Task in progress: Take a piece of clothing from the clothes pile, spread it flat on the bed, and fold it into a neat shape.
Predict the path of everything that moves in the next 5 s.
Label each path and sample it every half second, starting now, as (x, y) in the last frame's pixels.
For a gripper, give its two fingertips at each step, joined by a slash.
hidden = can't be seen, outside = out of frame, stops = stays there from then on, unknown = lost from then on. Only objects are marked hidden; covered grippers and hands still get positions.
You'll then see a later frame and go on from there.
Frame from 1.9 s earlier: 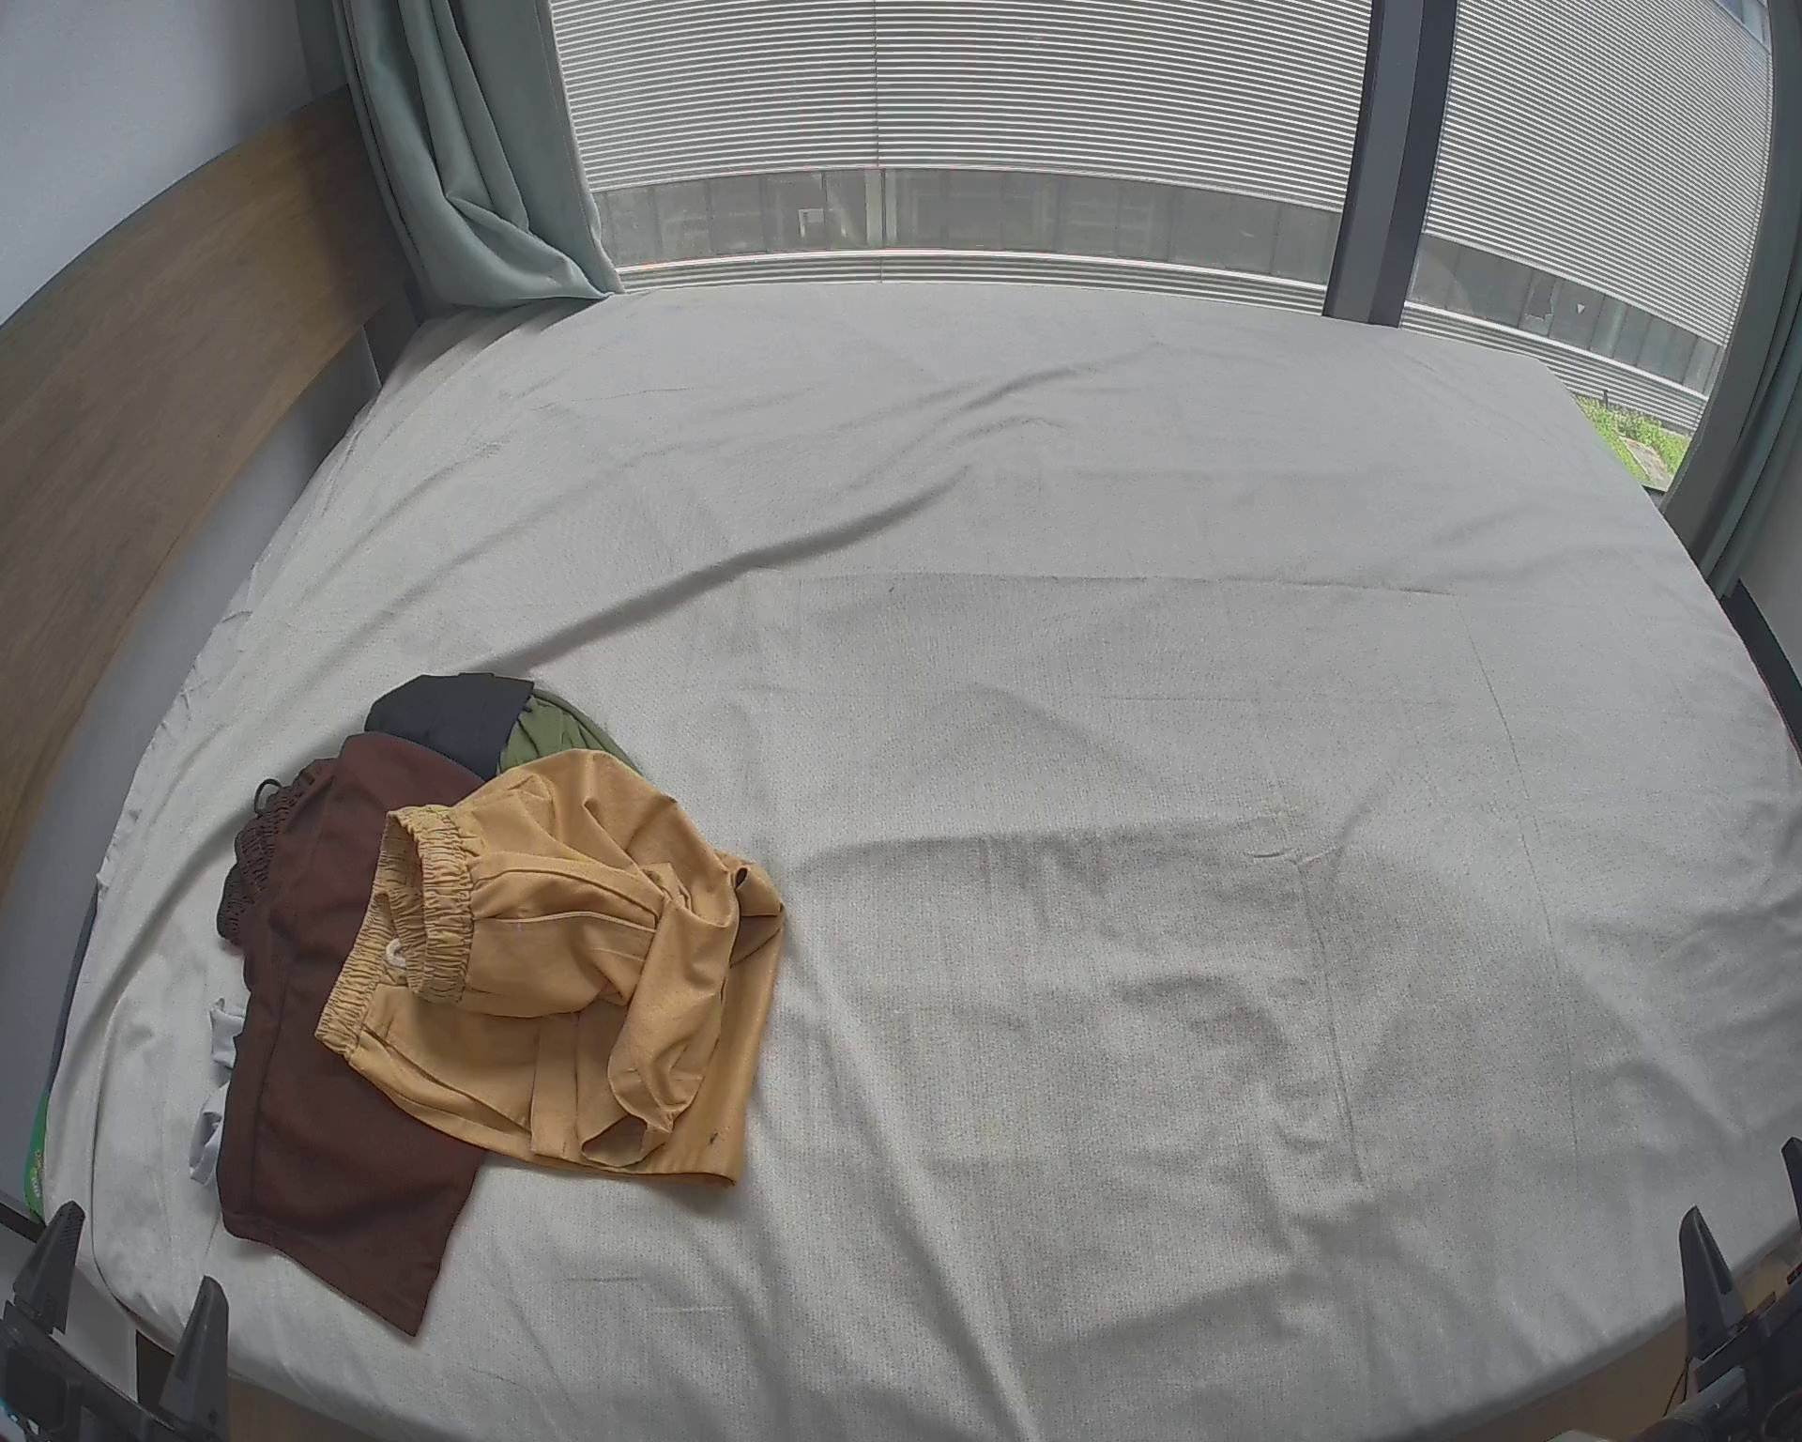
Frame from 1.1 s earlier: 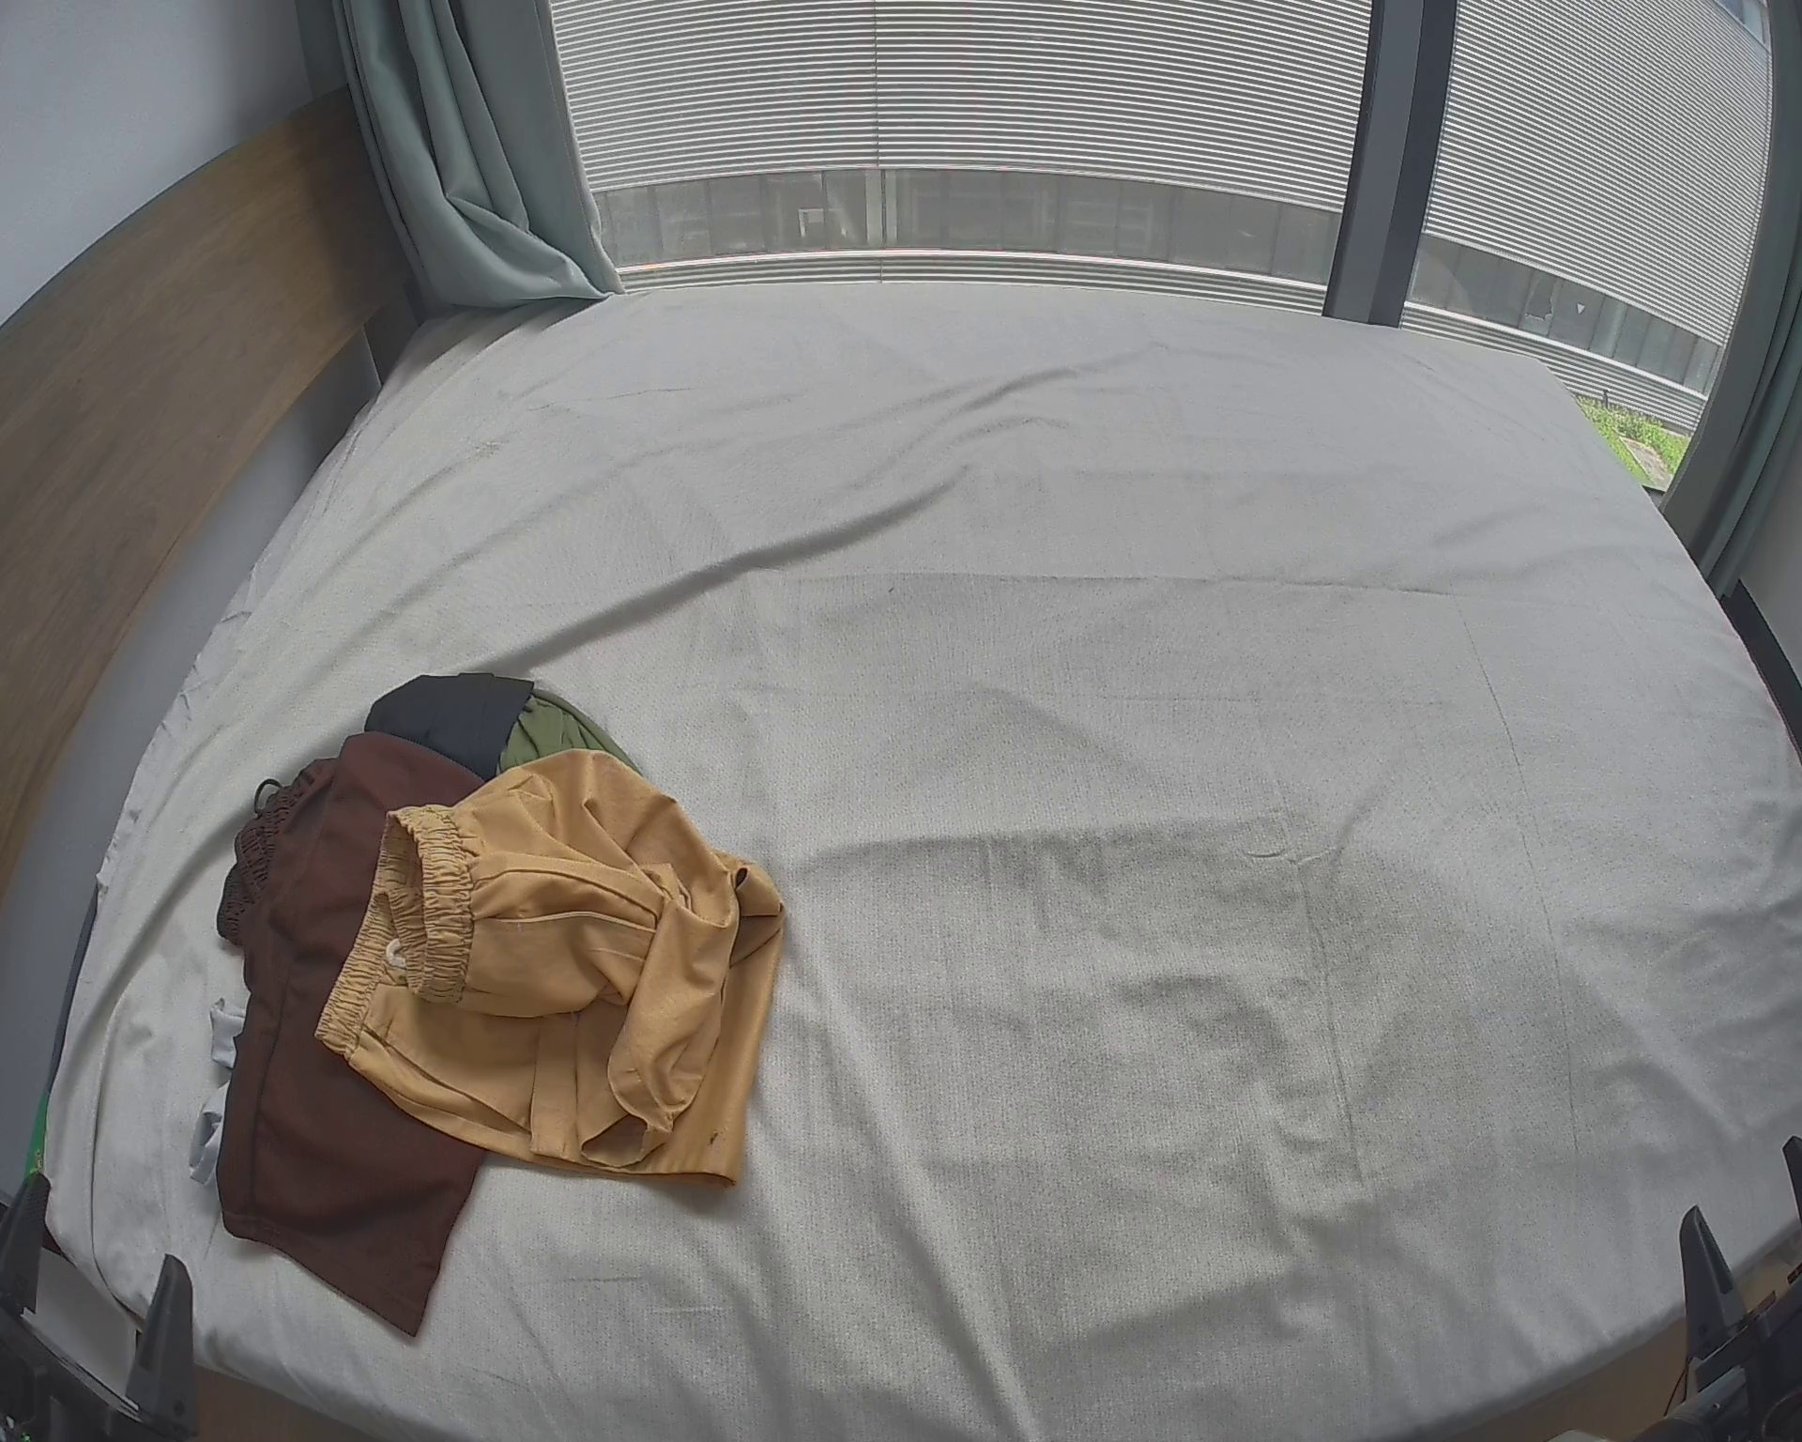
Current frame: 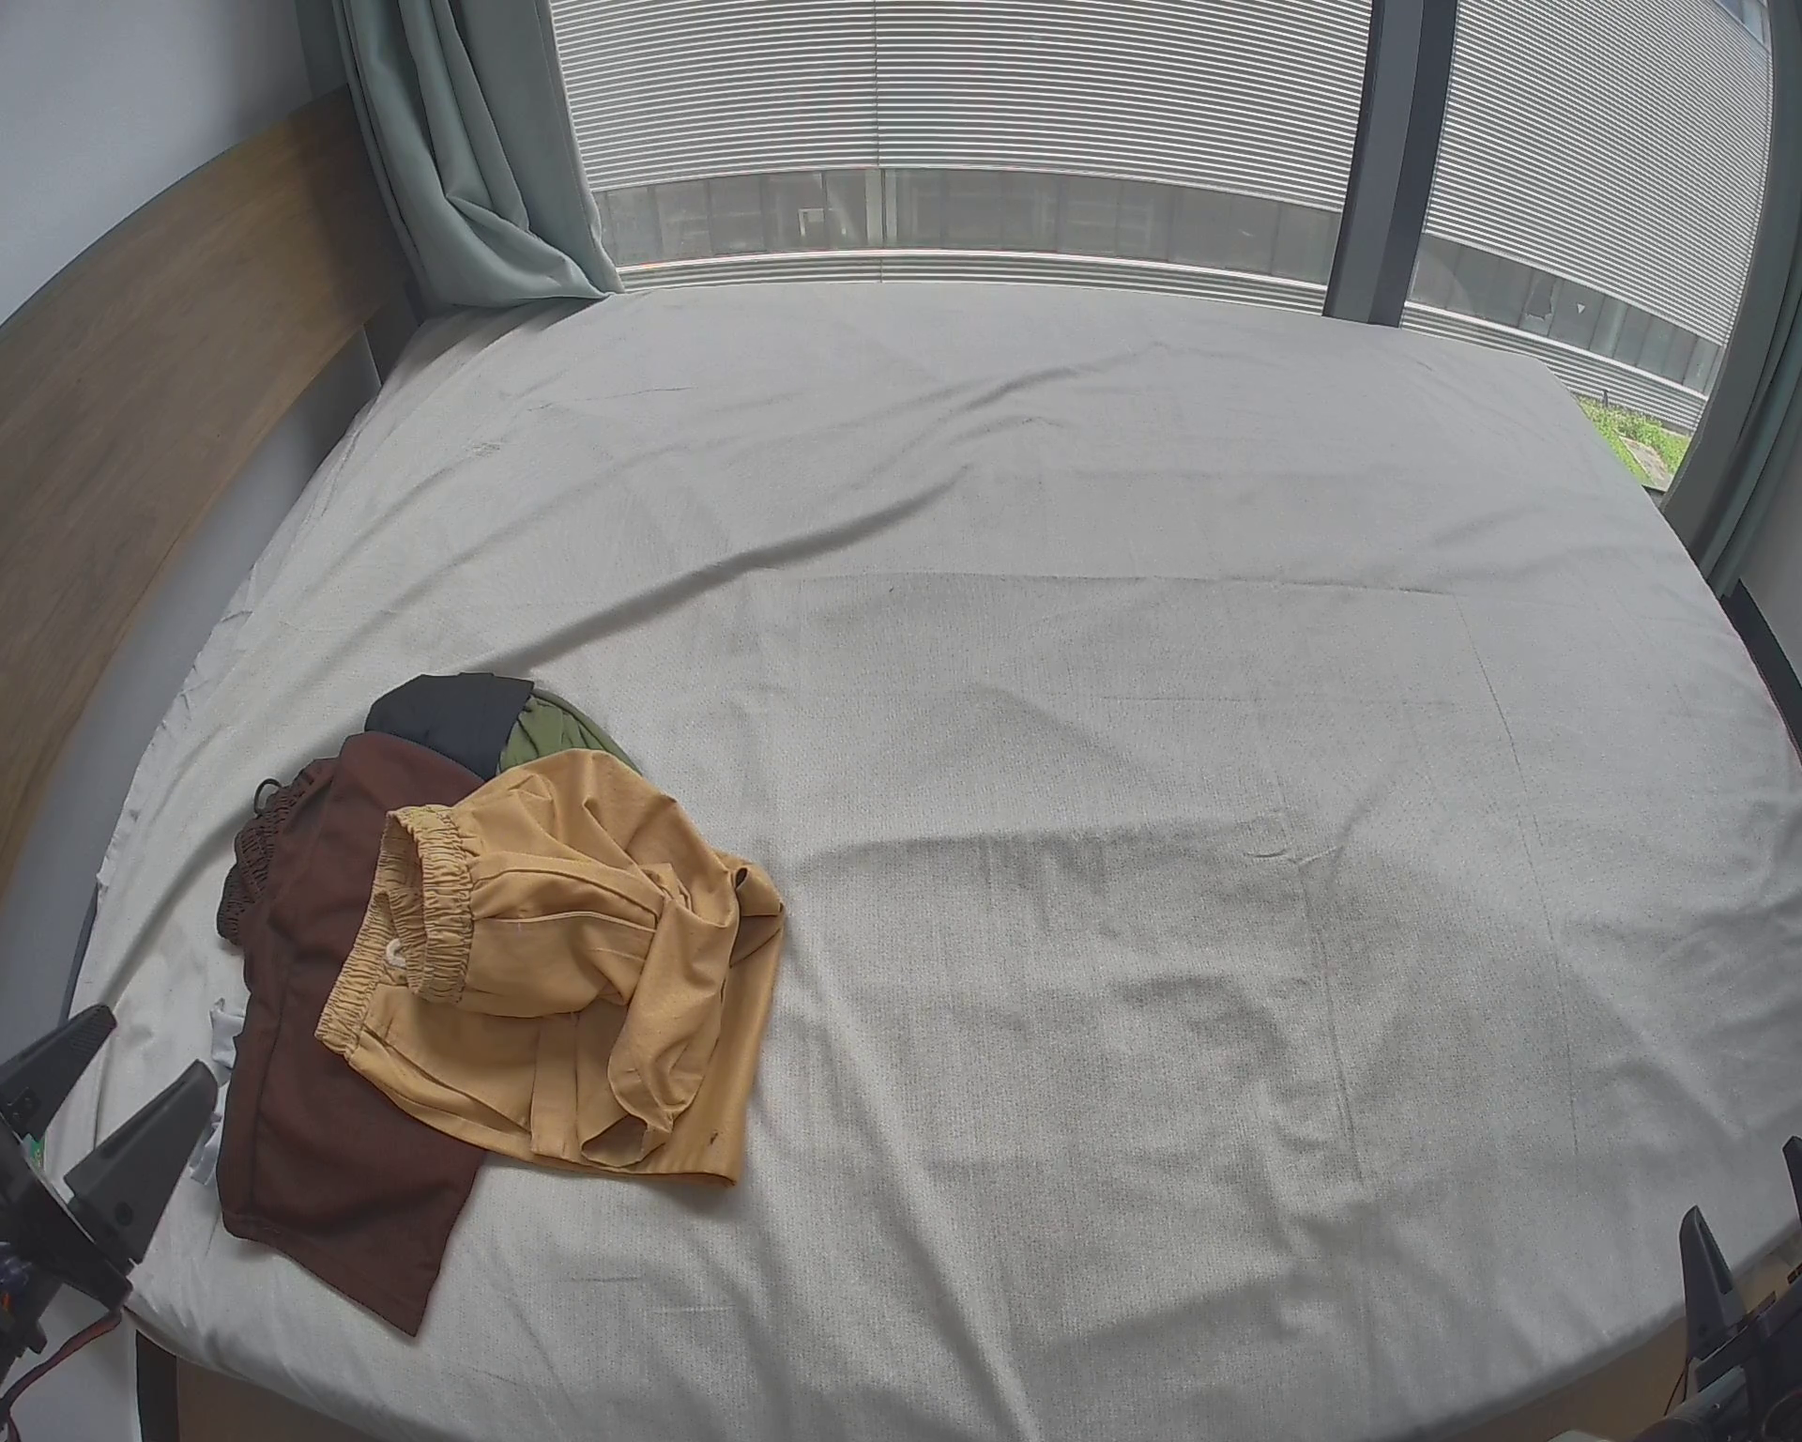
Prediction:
robot's left gripper: (112, 1016)/(205, 1077) (184, 946)/(280, 968) (227, 935)/(322, 941) (265, 919)/(361, 921) (312, 912)/(410, 908) (342, 912)/(441, 908) (375, 907)/(470, 909) (419, 908)/(510, 911) (456, 910)/(547, 915) (479, 898)/(568, 901) (520, 906)/(525, 906)

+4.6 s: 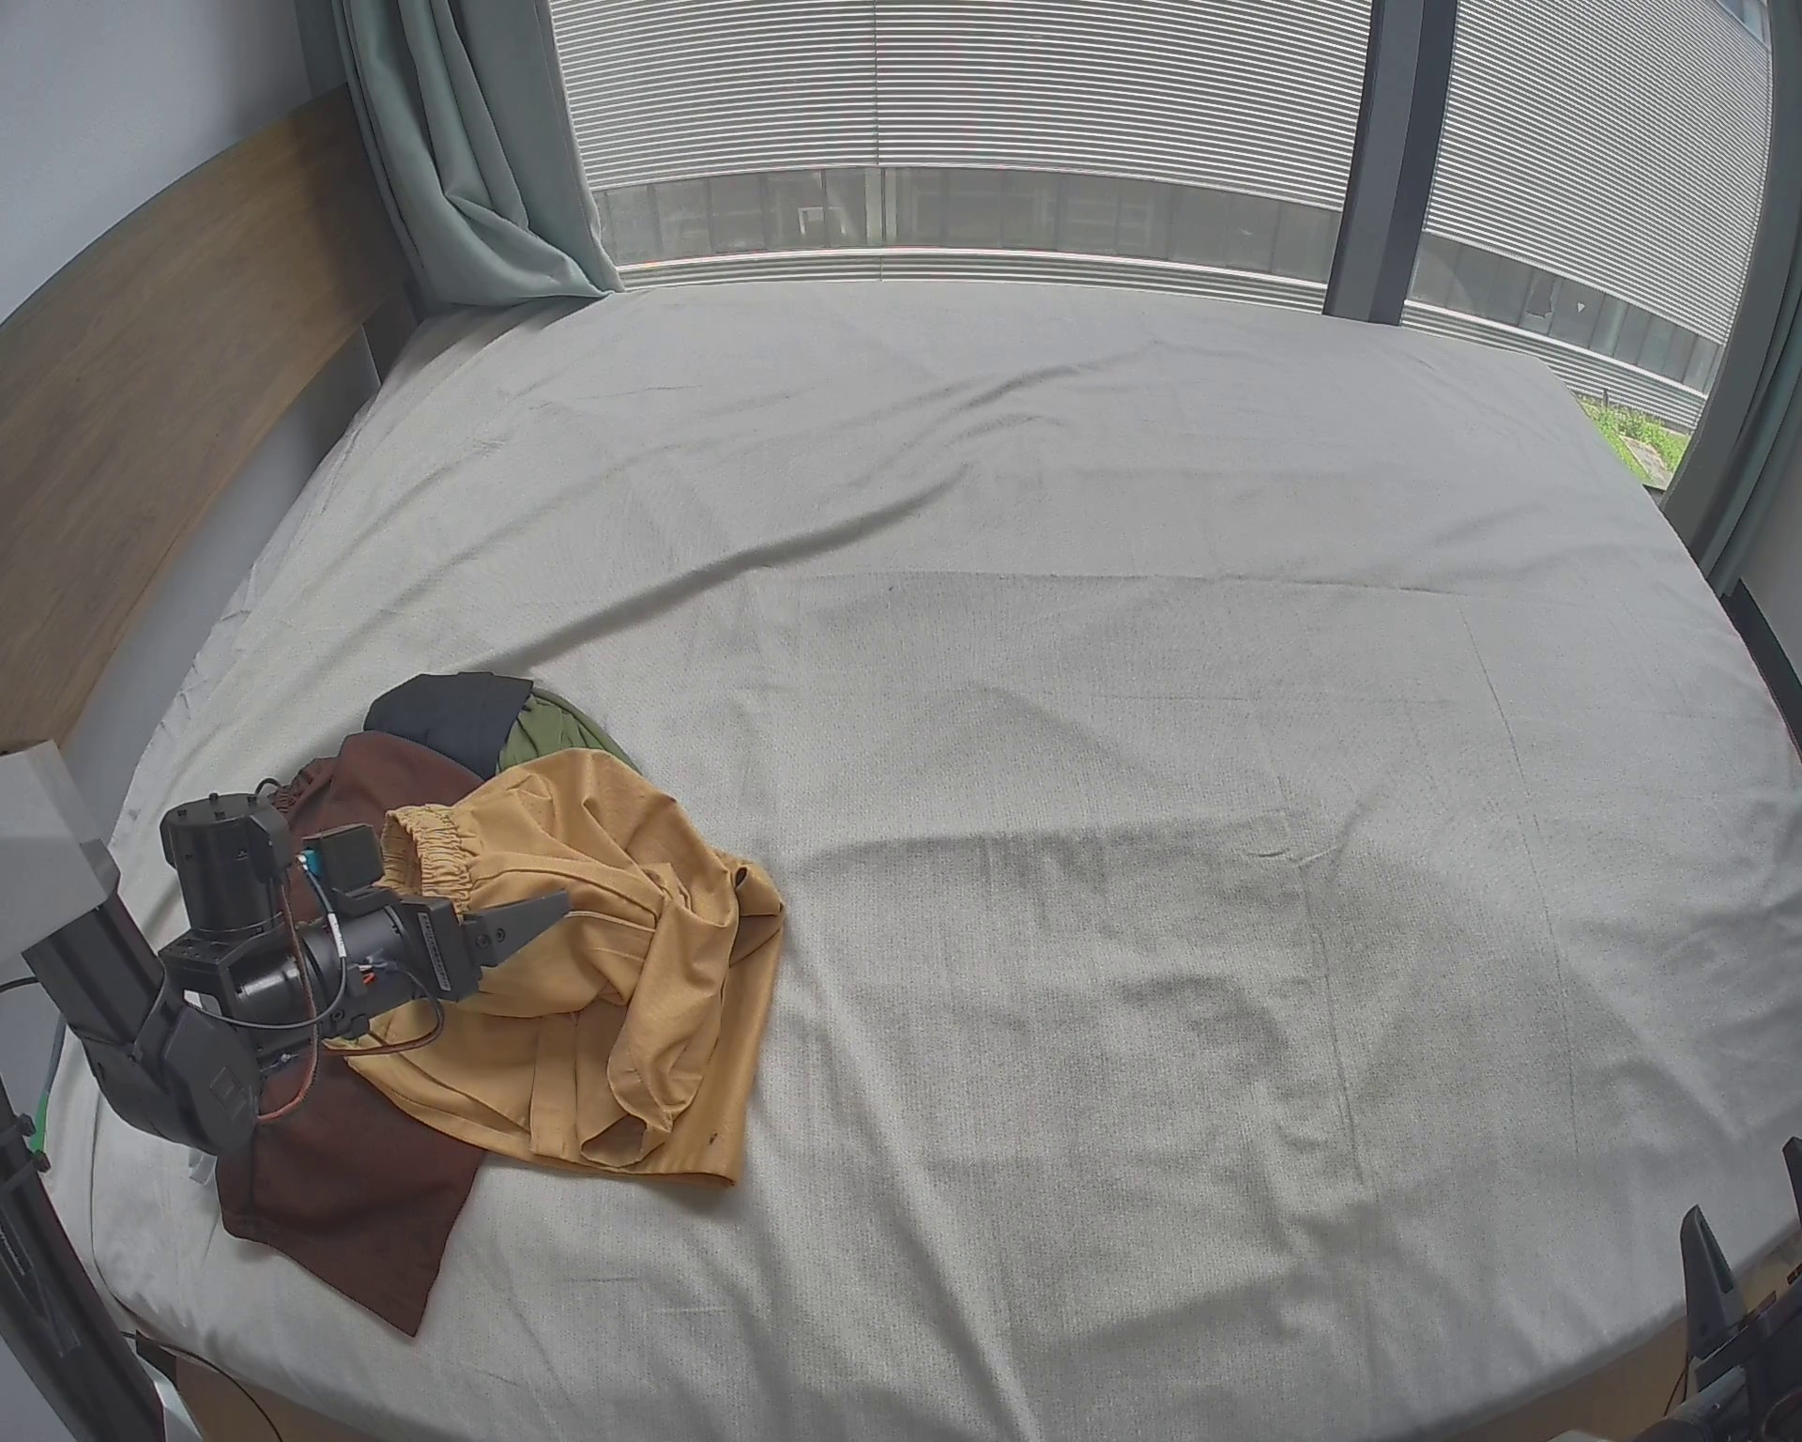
mustard yellow drawstring pants: (572, 977) (573, 974) (574, 970) (574, 966) (574, 963) (578, 963) (586, 960) (612, 957) (687, 955) (763, 952) (816, 980)
robot's left gripper: (484, 901)/(566, 904) (518, 898)/(523, 898) (496, 858)/(500, 858) (465, 833)/(469, 832) (447, 843)/(451, 843) (456, 821)/(459, 819) (488, 793)/(491, 788) (525, 742)/(528, 735) (595, 690)/(597, 682) (733, 652)/(735, 643) (912, 692)/(916, 684)

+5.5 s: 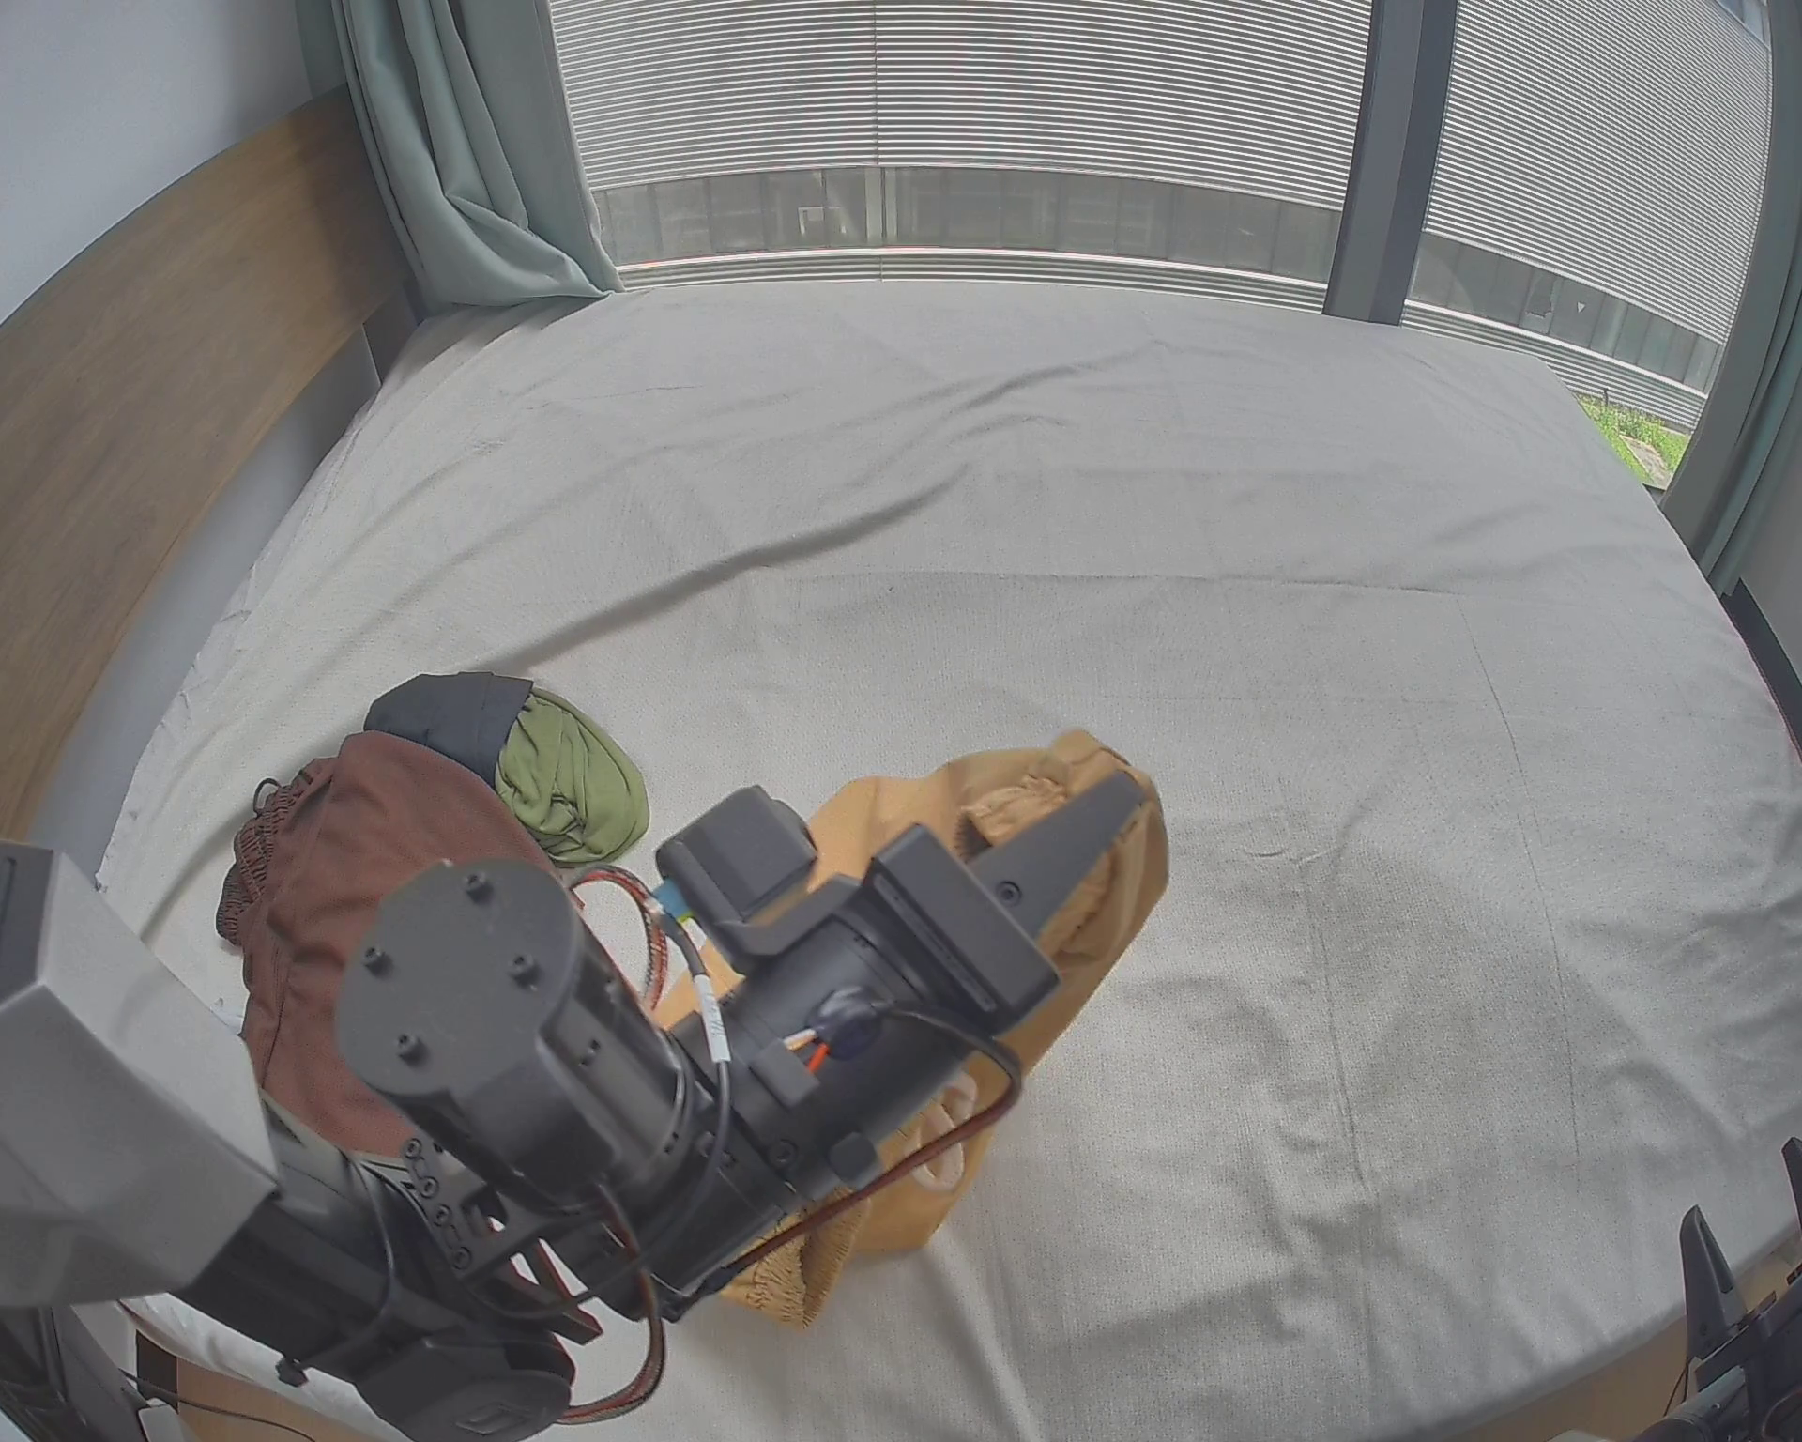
mustard yellow drawstring pants: (901, 1008) (1060, 1065) (1233, 1039) (1221, 1003) (1064, 1023) (1003, 1031) (956, 1040) (937, 1053) stops
robot's left gripper: (1118, 799)/(1125, 792) (1349, 854)/(1358, 849) (1606, 659)/(1617, 649) (1253, 588)/(1260, 578) (963, 750)/(968, 745) (791, 742)/(795, 738) (695, 777)/(700, 774) (651, 832)/(656, 829) (629, 846)/(635, 844) stops
robot's right gripper: (1694, 1209)/(1789, 1142) (1694, 1209)/(1789, 1142) (1694, 1209)/(1788, 1142) (1694, 1209)/(1789, 1142) (1694, 1209)/(1789, 1142) (1694, 1209)/(1789, 1142) (1694, 1209)/(1789, 1142) (1693, 1211)/(1789, 1142) (1694, 1209)/(1790, 1141) (1754, 1157)/outside (1735, 1058)/(1794, 1003)

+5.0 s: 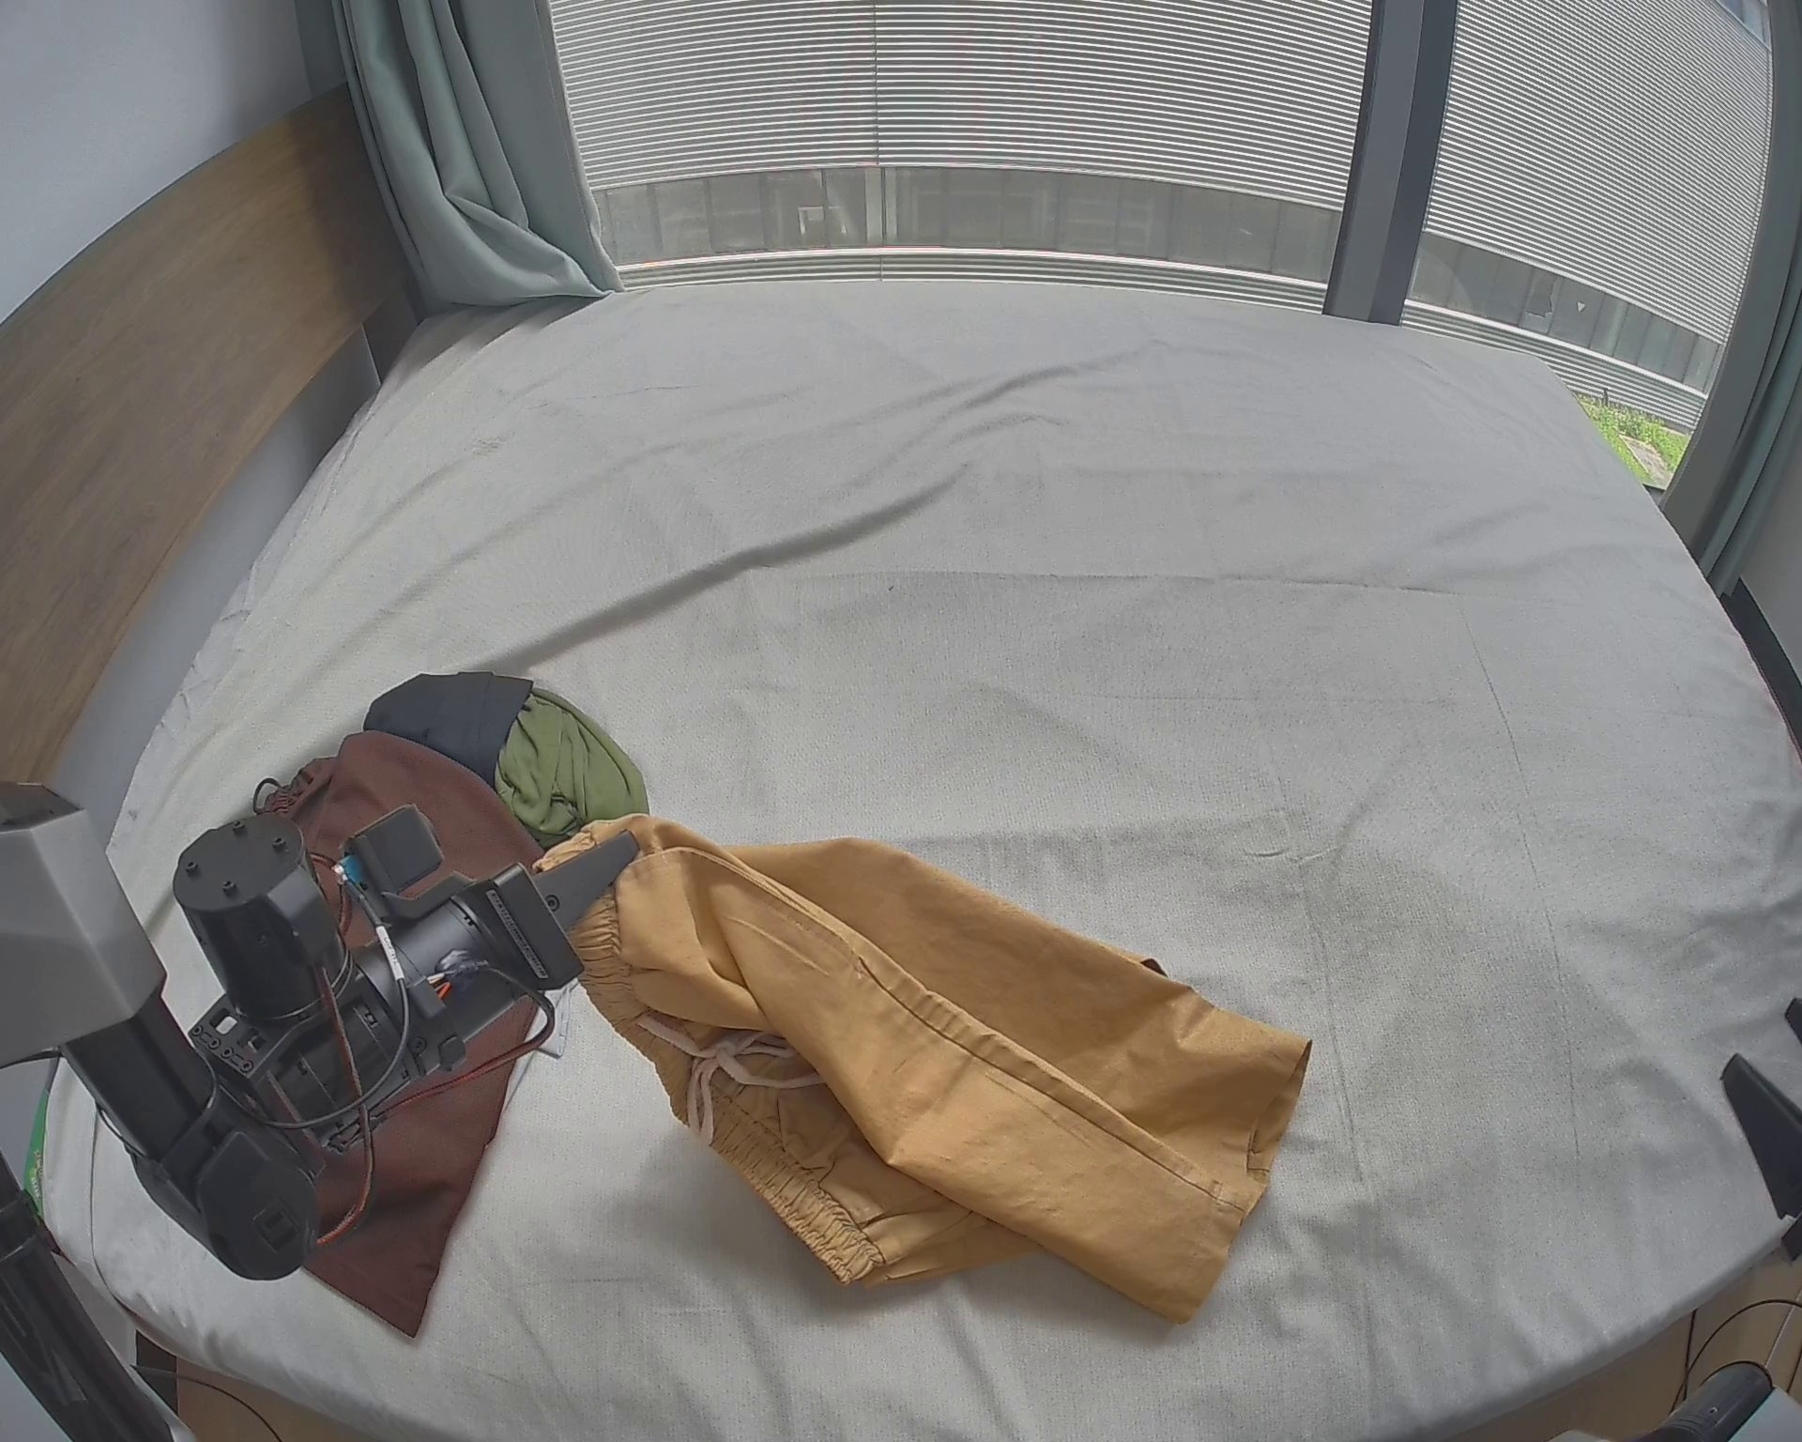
robot's right gripper: (1735, 1058)/(1794, 1003) (1570, 1141)/(1622, 1063) (1533, 1062)/(1560, 990) (1465, 1053)/(1501, 1013) (1361, 1135)/(1412, 1099) (1304, 1192)/(1361, 1161) (1244, 1224)/(1303, 1186) (1202, 1259)/(1266, 1232) (1177, 1272)/(1242, 1246) (1157, 1292)/(1223, 1260) (1138, 1272)/(1204, 1242)

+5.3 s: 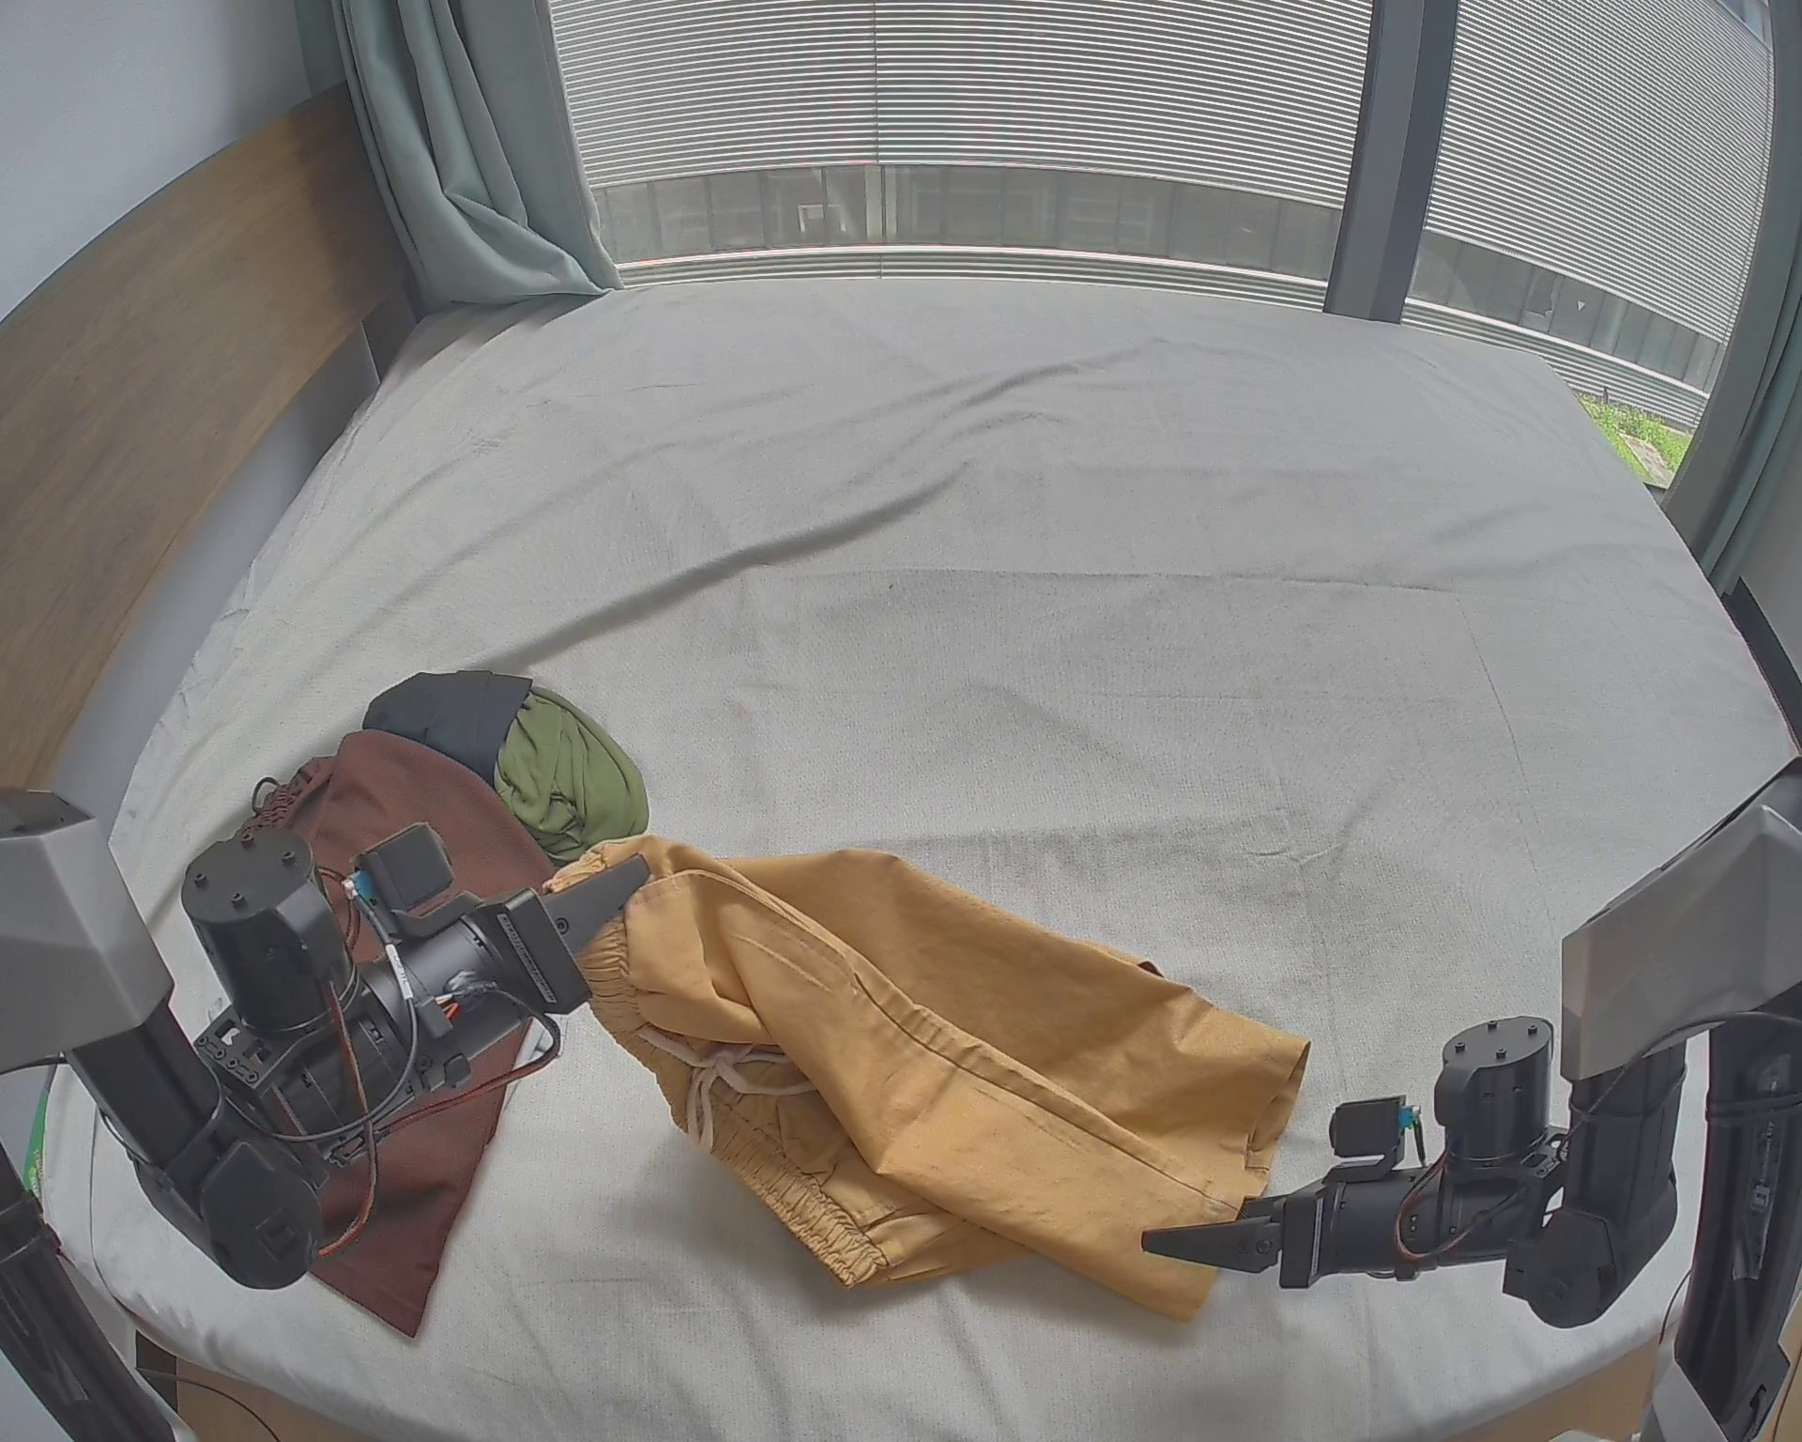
mustard yellow drawstring pants: (929, 1062) (929, 1060) (928, 1058) (923, 1056) (920, 1057) (917, 1058) (914, 1052) (910, 1036) (906, 1017) (903, 990) (897, 965)
robot's left gripper: (637, 872)/(642, 871) (636, 871)/(642, 870) (637, 870)/(642, 868) (619, 882)/(624, 880) (612, 888)/(618, 887) (612, 885)/(617, 884) (611, 883)/(616, 882) (619, 862)/(624, 861) (604, 804)/(608, 803) (585, 770)/(589, 771) (552, 737)/(556, 737)
robot's right gripper: (1146, 1236)/(1211, 1210) (1142, 1177)/(1205, 1155) (1165, 1143)/(1190, 1137) (1246, 1028)/(1249, 1028) (1215, 1005)/(1223, 1008) (1151, 1028)/(1195, 1036) (1129, 1031)/(1173, 1038) (1165, 1018)/(1167, 1019) (1208, 942)/(1210, 942) (1250, 879)/(1251, 879) (1278, 835)/(1279, 835)

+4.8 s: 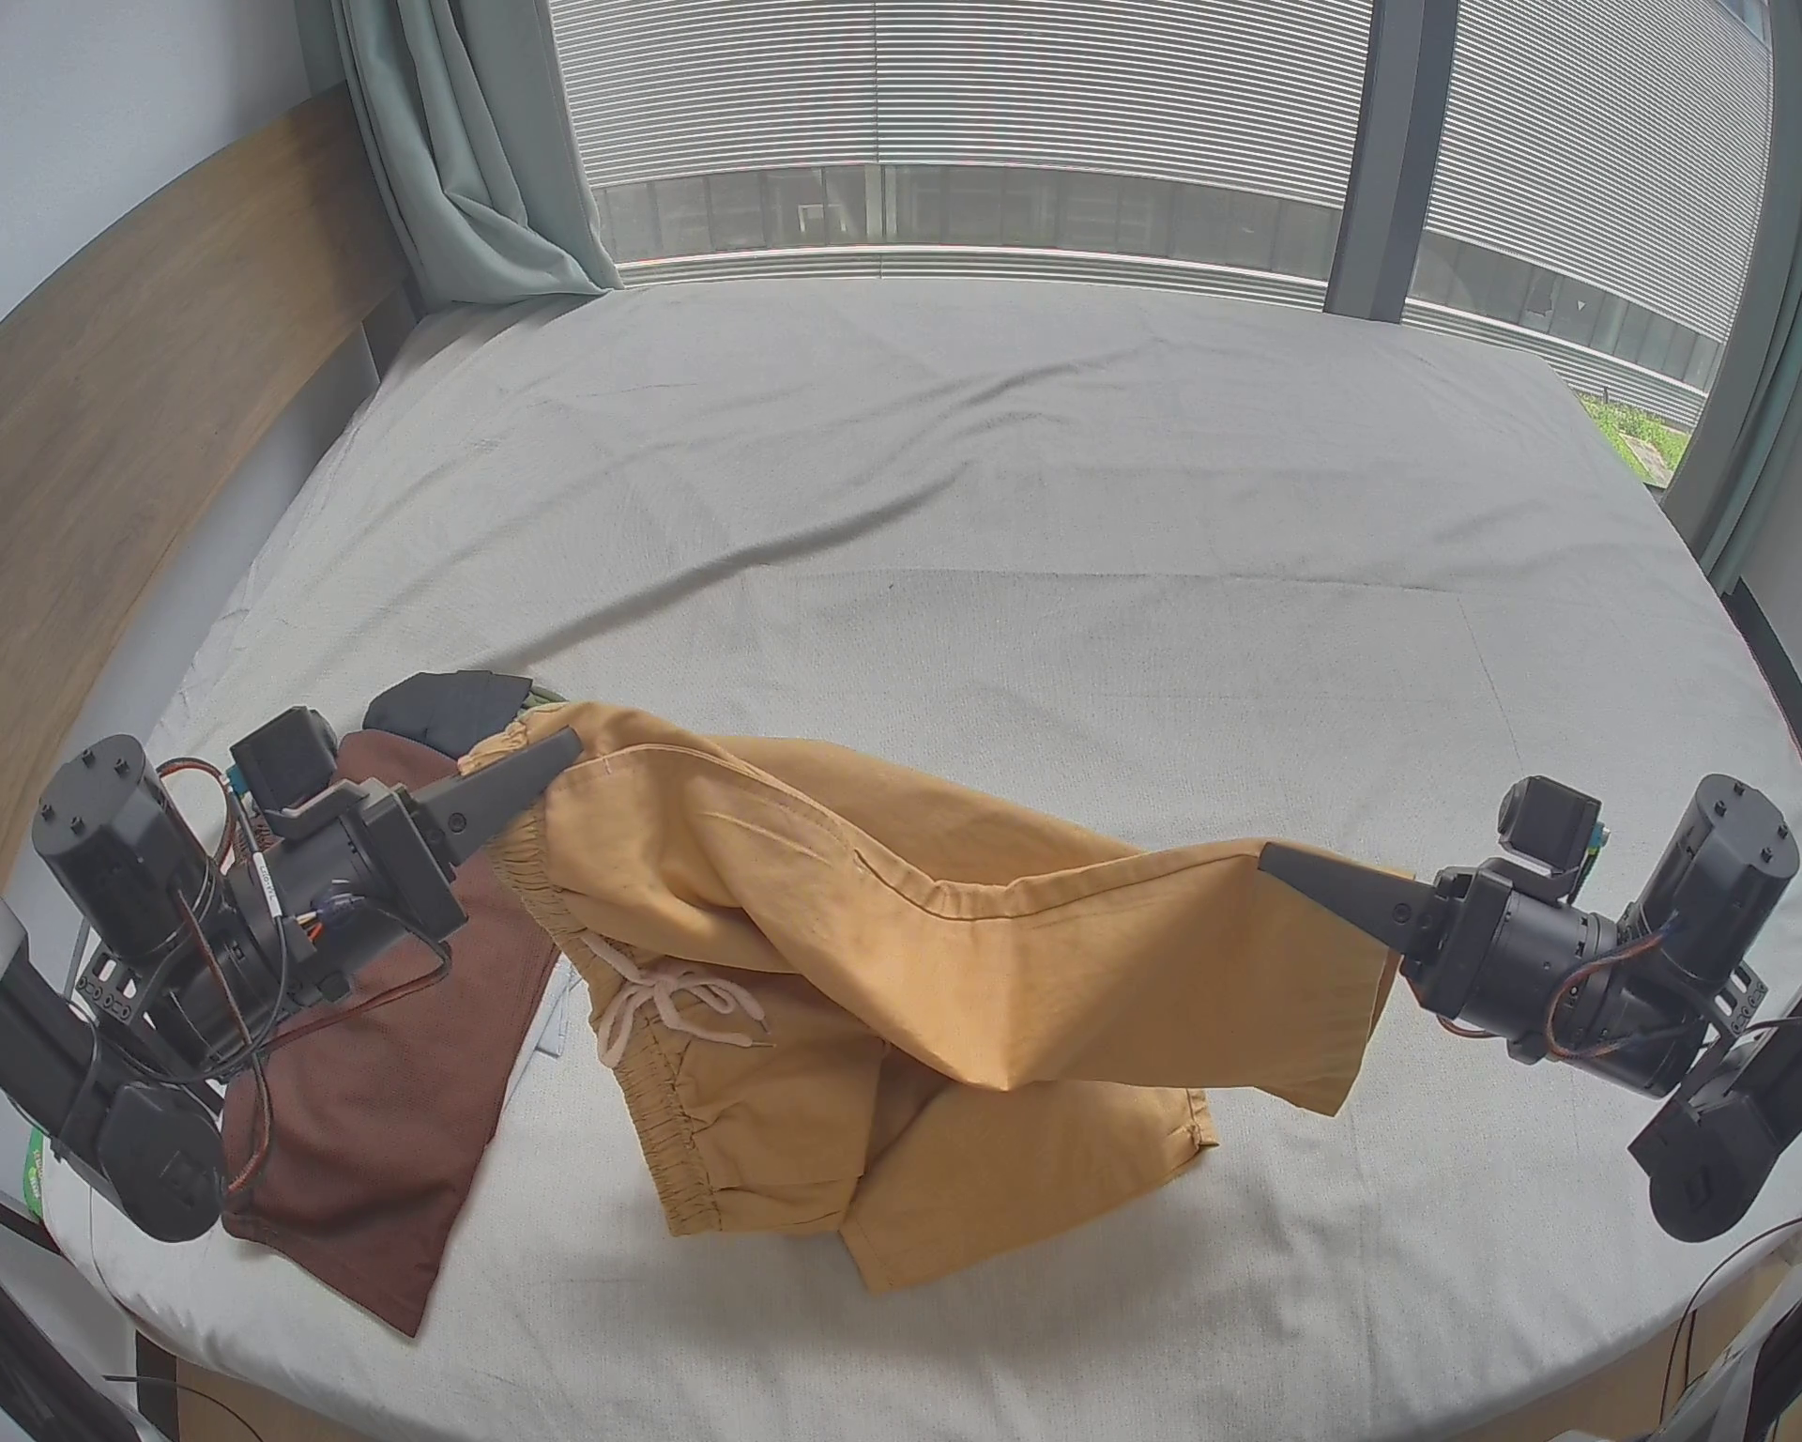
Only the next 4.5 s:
mustard yellow drawstring pants: (901, 975) (893, 954) (891, 937) (894, 922) (895, 910) (893, 904) (891, 896) (897, 883) stops
robot's left gripper: (569, 747)/(573, 747) (527, 736)/(530, 736) (492, 724)/(495, 724) (470, 717)/(473, 717) (447, 705)/(450, 704) (440, 703)/(443, 703) (450, 703)/(453, 702) (471, 674)/(475, 672) (510, 670)/(514, 669) (536, 647)/(540, 645)
robot's right gripper: (1267, 851)/(1268, 851) (1294, 812)/(1295, 812) (1321, 782)/(1322, 783) (1362, 754)/(1362, 755) (1386, 741)/(1386, 742) (1390, 737)/(1391, 738) (1377, 710)/(1378, 711) (1344, 650)/(1346, 652) (1317, 631)/(1318, 632) (1292, 622)/(1294, 624)

